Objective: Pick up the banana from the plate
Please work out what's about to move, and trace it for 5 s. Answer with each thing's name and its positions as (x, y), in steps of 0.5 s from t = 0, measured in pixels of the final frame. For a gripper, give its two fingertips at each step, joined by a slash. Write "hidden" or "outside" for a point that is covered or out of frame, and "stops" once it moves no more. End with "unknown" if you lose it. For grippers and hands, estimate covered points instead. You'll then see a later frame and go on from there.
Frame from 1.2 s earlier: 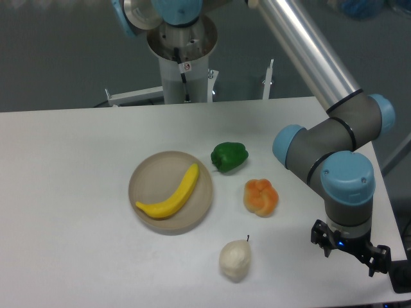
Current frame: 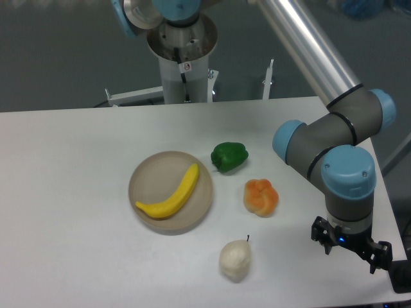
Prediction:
yellow banana: (172, 196) (172, 196) (172, 196) (172, 196) (172, 196) (172, 196) (172, 196) (172, 196) (171, 196) (173, 196) (211, 196)
gripper: (373, 269)/(331, 251) (374, 265)/(331, 248) (332, 217)/(293, 201) (276, 203)/(240, 188) (225, 195)/(192, 181) (206, 191)/(175, 177) (200, 191)/(171, 177) (196, 197)/(168, 183) (188, 195)/(176, 189) (189, 195)/(179, 190) (208, 200)/(198, 195)

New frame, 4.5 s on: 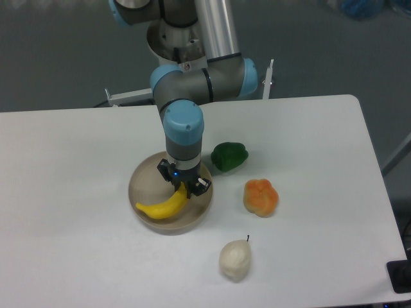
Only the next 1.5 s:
yellow banana: (173, 196) (211, 196) (250, 195) (280, 195)
gripper: (189, 195)/(179, 190) (208, 200)/(198, 195) (270, 192)/(259, 187) (310, 189)/(297, 184)

